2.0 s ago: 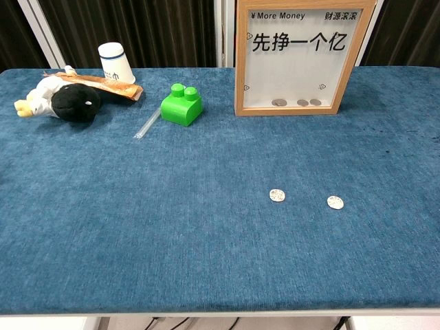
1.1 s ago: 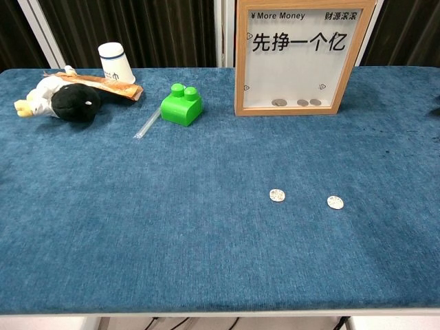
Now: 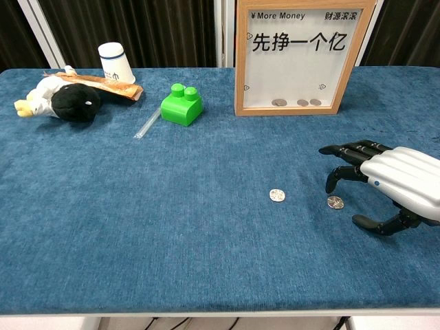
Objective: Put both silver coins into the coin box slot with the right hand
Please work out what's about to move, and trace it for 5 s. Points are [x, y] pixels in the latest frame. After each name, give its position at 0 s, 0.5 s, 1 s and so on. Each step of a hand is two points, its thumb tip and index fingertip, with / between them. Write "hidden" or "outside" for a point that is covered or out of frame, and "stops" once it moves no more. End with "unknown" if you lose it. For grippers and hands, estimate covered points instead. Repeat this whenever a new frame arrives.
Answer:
silver coin: [335, 202] [335, 202] [335, 203] [335, 202] [337, 202] [345, 206] [345, 204] [345, 203] [346, 201] hidden hidden
right robot hand: [354, 219]/[329, 192] [349, 217]/[328, 197] [349, 217]/[331, 199] [346, 215]/[329, 201] [344, 212]/[331, 201] [343, 208]/[338, 202] [344, 207]/[329, 193] [345, 204]/[339, 198] [346, 202]/[344, 199] outside outside

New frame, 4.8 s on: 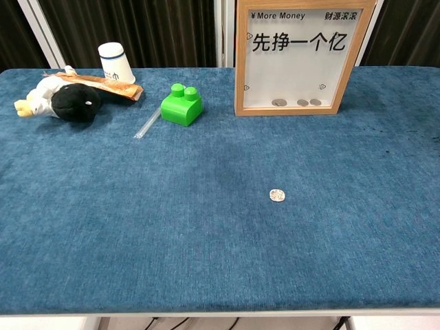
right robot hand: outside outside outside outside outside outside outside [360, 137]/[320, 102] [332, 171]/[299, 146] [301, 196]/[280, 180] [292, 199]/[276, 188]

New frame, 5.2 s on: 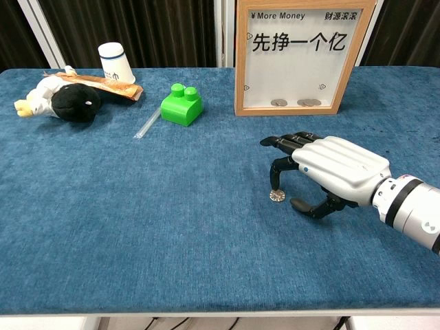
silver coin: [277, 195] [277, 195] [277, 195] [278, 194] [281, 194] [279, 197] [276, 199] [275, 198] [274, 193] [291, 85] hidden
right robot hand: [291, 201]/[275, 190] [291, 201]/[275, 190] [289, 203]/[274, 192] [289, 201]/[275, 193] [285, 197]/[276, 192] [281, 197]/[270, 189] [278, 199]/[266, 190] [276, 198]/[272, 195] [276, 193]/[273, 191] [294, 87]/[289, 83] outside

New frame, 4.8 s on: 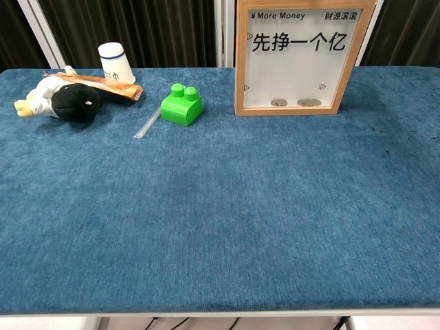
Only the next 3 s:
silver coin: hidden hidden hidden hidden hidden [300, 97] [322, 102]

